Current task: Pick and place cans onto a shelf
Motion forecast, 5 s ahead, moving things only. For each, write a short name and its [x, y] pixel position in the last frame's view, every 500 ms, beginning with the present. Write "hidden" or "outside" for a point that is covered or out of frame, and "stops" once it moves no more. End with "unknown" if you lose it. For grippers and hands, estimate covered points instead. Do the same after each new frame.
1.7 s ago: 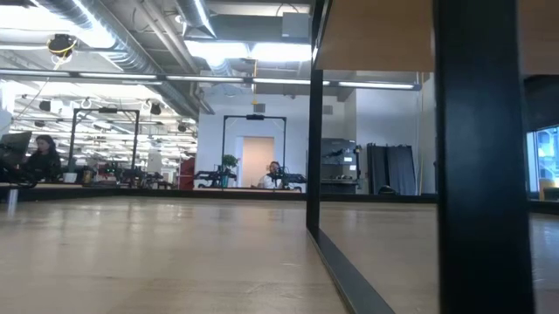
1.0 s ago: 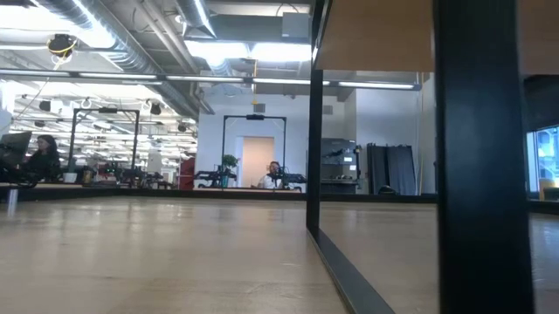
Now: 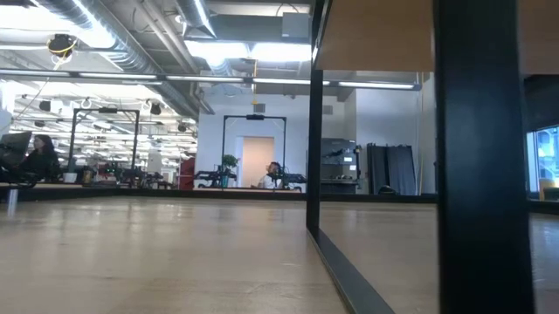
orange and yellow can: hidden [31, 10] [176, 47] [256, 102] [302, 151] [310, 171] [310, 176] stops

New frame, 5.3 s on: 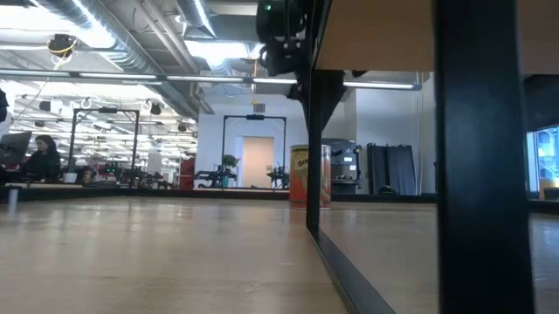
orange and yellow can: [310, 176] [310, 176] [305, 176] [297, 162] [301, 113] [310, 48] hidden hidden hidden hidden hidden

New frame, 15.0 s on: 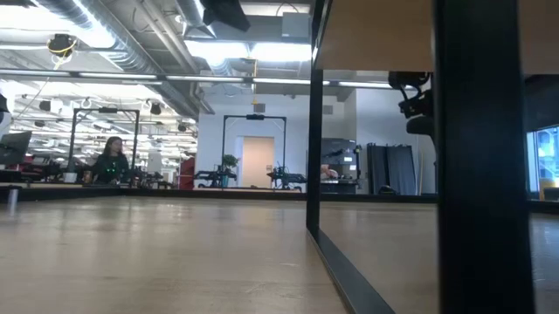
orange and yellow can: hidden hidden hidden hidden [425, 121] [412, 90] hidden hidden hidden hidden hidden
yellow can: hidden hidden hidden hidden [425, 121] [412, 90] hidden hidden hidden hidden hidden

